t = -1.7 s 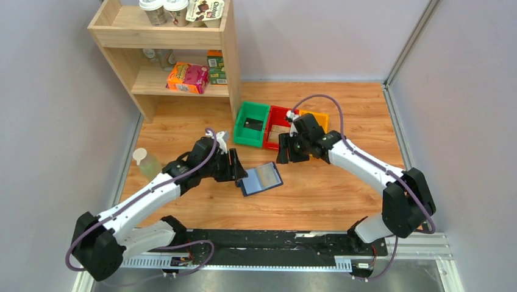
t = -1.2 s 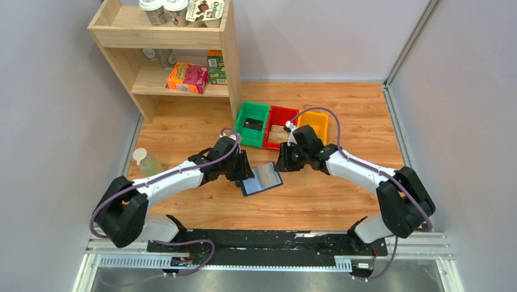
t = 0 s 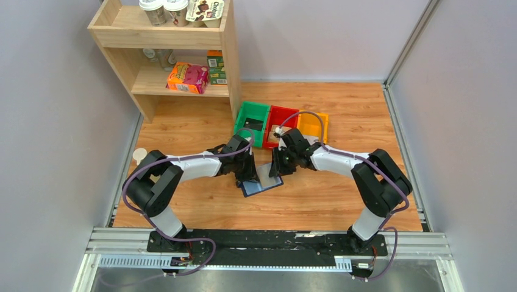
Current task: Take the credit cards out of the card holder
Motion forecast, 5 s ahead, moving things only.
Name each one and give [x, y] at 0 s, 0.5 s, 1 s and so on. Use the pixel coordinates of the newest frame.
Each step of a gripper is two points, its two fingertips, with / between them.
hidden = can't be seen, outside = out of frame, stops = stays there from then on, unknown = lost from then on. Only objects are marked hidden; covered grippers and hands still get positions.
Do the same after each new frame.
dark blue card holder: [261, 179] [259, 180] [257, 181] [253, 182] [252, 182] [252, 182] [252, 182] [251, 183] stops
gold credit card: [267, 176] [266, 177] [264, 179] [261, 180] [259, 180] [259, 180] [258, 180] [258, 181] [258, 179] [255, 179] [251, 181]
robot's left gripper: [259, 181]/[259, 181] [259, 181]/[259, 181] [249, 176]/[251, 175] [228, 171]/[232, 170] [230, 169]/[234, 168] [246, 172]/[250, 170] [251, 177]/[256, 176] [251, 180]/[254, 179] [253, 175]/[254, 175] [251, 177]/[251, 177] [245, 180]/[245, 180]
robot's right gripper: [269, 175]/[273, 175] [265, 175]/[268, 175] [255, 179]/[258, 179] [236, 186]/[242, 184] [235, 182]/[245, 178] [264, 170]/[266, 170] [264, 177]/[265, 177] [263, 177]/[264, 177] stops

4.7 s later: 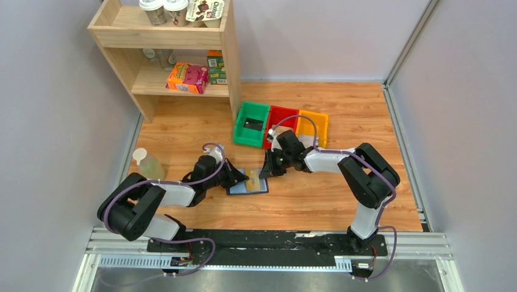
gold credit card: [253, 180] [249, 182] [250, 182] [241, 181] [247, 164] [256, 145] [270, 126] [275, 126] [279, 129] stops
robot's left gripper: [248, 178]/[248, 178] [243, 180]/[243, 180] [245, 182]/[245, 182] [238, 180]/[238, 180] [230, 173]/[230, 173] [253, 143]/[253, 143] [268, 124]/[268, 124] [276, 119]/[276, 119] [280, 122]/[280, 122] [282, 127]/[283, 123] [277, 128]/[280, 122]
robot's right gripper: [261, 176]/[262, 176] [260, 176]/[261, 176] [260, 176]/[261, 176] [260, 176]/[261, 176] [258, 169]/[269, 168] [286, 141]/[305, 144] [309, 144]/[329, 149] [321, 146]/[342, 152] [326, 147]/[348, 153] stops

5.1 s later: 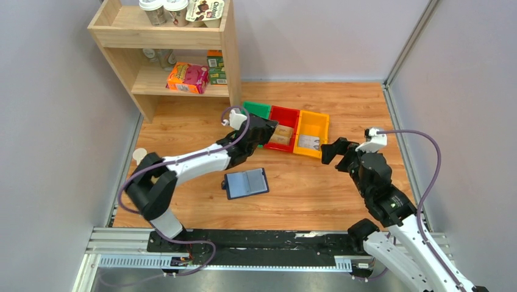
robot's left gripper: [274, 128]/[277, 122] [249, 162]/[255, 160] [233, 183]/[238, 182] [226, 192]/[229, 191] [232, 192]/[233, 191] [234, 192]/[235, 192] [227, 187]/[228, 187] [229, 181]/[231, 180] [243, 180]/[249, 177] [251, 178]/[256, 176] [253, 176]/[256, 175]
robot's right gripper: [322, 146]/[345, 150] [292, 160]/[310, 160] [261, 175]/[274, 174] [254, 180]/[263, 180] [254, 181]/[262, 181] [244, 179]/[255, 178] [238, 187]/[248, 185] [238, 180]/[249, 178] [262, 165]/[269, 165] [266, 173]/[268, 173] [265, 177]/[266, 177]

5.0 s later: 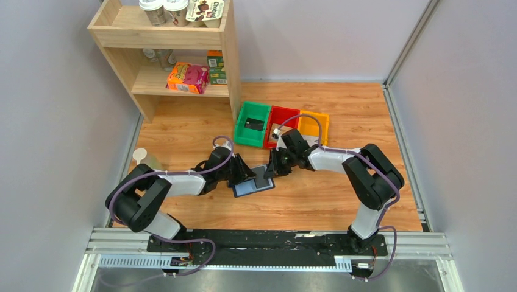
dark grey credit card: [260, 177] [259, 177] [261, 177] [264, 177] [267, 176] [271, 174] [271, 174] [266, 176] stops
robot's right gripper: [265, 177]/[266, 177] [264, 177]/[266, 177] [264, 177]/[265, 177] [264, 177]/[265, 177] [266, 175]/[268, 176] [271, 172]/[275, 173] [274, 171]/[277, 171] [271, 174]/[275, 174] [271, 175]/[272, 175] stops

